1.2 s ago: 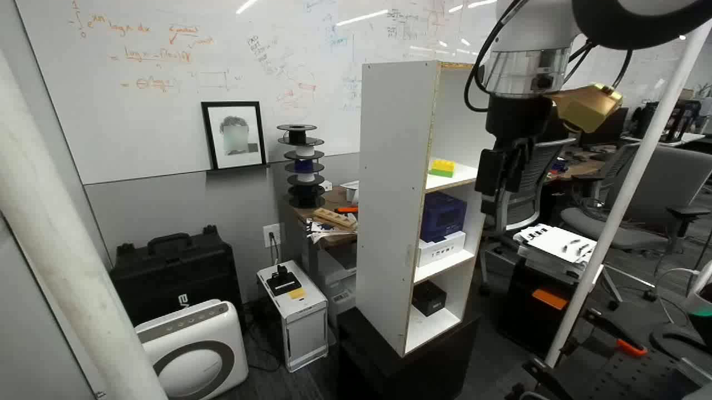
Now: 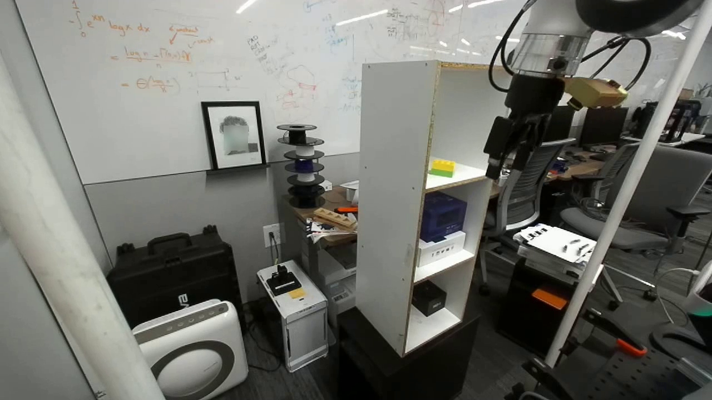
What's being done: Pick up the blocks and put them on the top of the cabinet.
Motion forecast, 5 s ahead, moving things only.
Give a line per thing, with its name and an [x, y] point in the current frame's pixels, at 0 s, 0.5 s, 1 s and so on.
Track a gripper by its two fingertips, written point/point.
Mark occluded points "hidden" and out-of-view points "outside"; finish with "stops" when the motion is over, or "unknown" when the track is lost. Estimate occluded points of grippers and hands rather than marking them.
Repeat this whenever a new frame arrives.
yellow and green toy blocks: [442, 168] [442, 168] [442, 168] [442, 168] [445, 168] [453, 155] [468, 105] [483, 54] [482, 37] [466, 53] [464, 54]
gripper: [516, 170]/[492, 178] [517, 148]/[498, 152] [483, 155]/[464, 162] [465, 166]/[445, 173] [447, 171]/[437, 173] [461, 167]/[452, 168] [507, 133]/[496, 133] [517, 42]/[503, 38] [483, 45]/[470, 40] [478, 52]/[456, 48] [505, 34]/[464, 29]

